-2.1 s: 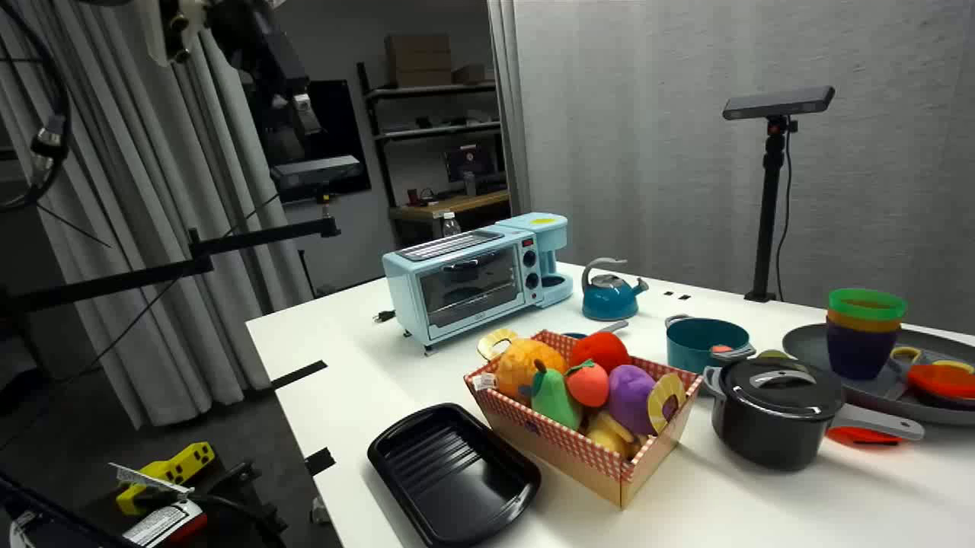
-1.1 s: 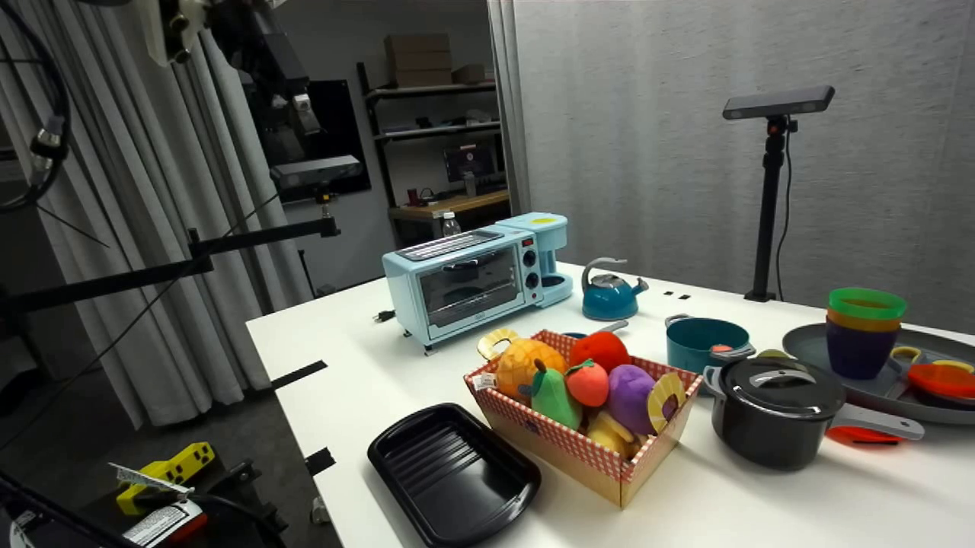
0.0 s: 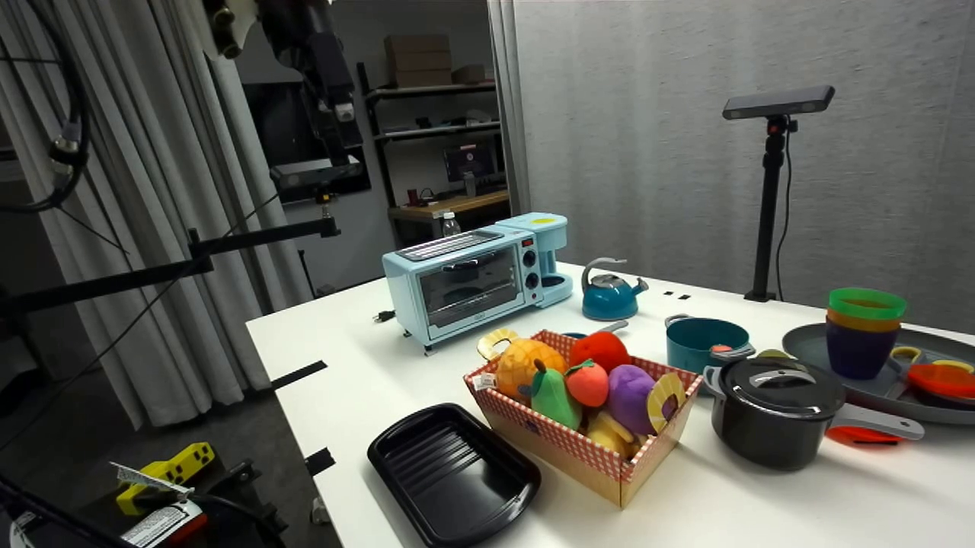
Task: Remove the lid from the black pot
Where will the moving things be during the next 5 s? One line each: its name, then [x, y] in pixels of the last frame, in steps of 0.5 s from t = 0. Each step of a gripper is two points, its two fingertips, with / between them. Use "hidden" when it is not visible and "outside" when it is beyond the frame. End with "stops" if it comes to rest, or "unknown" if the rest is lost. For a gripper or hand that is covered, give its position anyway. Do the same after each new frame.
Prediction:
robot gripper: [353, 146]/[338, 164] [387, 167]/[383, 179] [392, 178]/[388, 177] [435, 205]/[428, 199] [523, 253]/[510, 248] [602, 251]/[582, 240] [610, 254]/[591, 238] [623, 285]/[606, 265] [671, 319]/[649, 294] [732, 344]/[700, 313] [773, 362]/[738, 328]

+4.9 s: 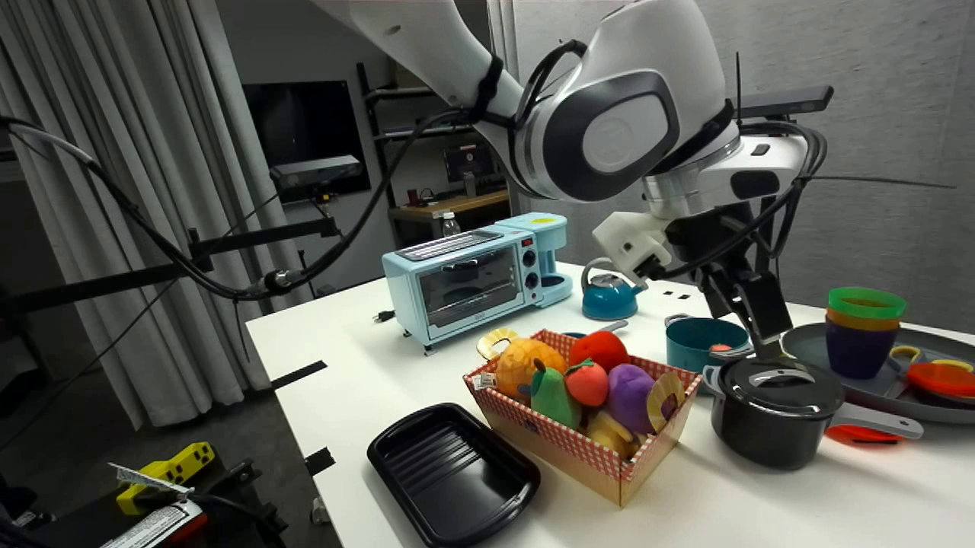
robot gripper: [771, 361]/[736, 326] [784, 373]/[749, 341] [795, 374]/[757, 346] [795, 375]/[757, 346] [792, 376]/[757, 346] [792, 376]/[757, 346] [788, 379]/[754, 350] [776, 379]/[756, 359] [765, 379]/[757, 369] [760, 392]/[755, 381] [779, 395]/[773, 385]

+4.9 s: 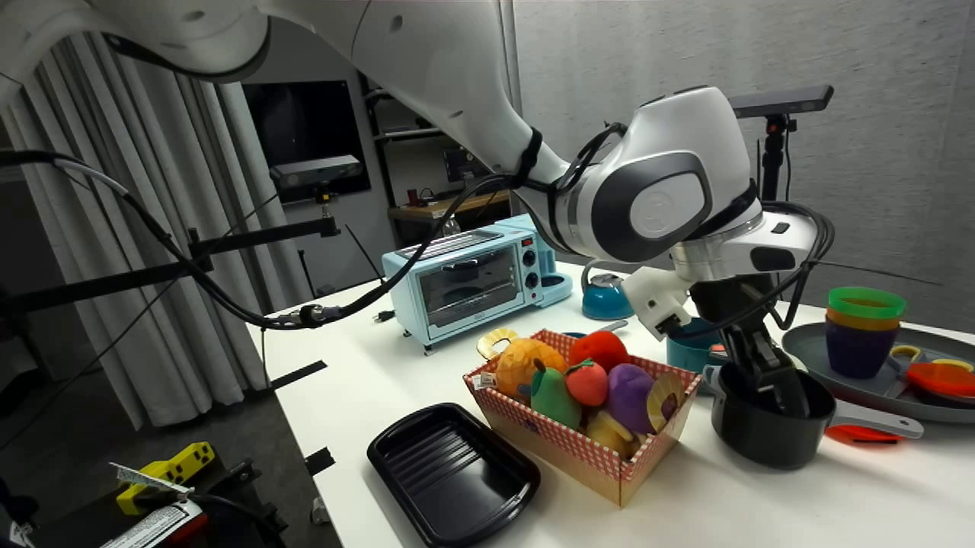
glass pot lid: [785, 384] [810, 345] [846, 366] [858, 378] stops
robot gripper: [775, 400]/[769, 390] [800, 361]/[794, 354] [805, 347]/[799, 343] [796, 349]/[790, 344] [786, 351]/[782, 346] [785, 352]/[780, 348] [791, 355]/[776, 345] [801, 361]/[766, 336] stops

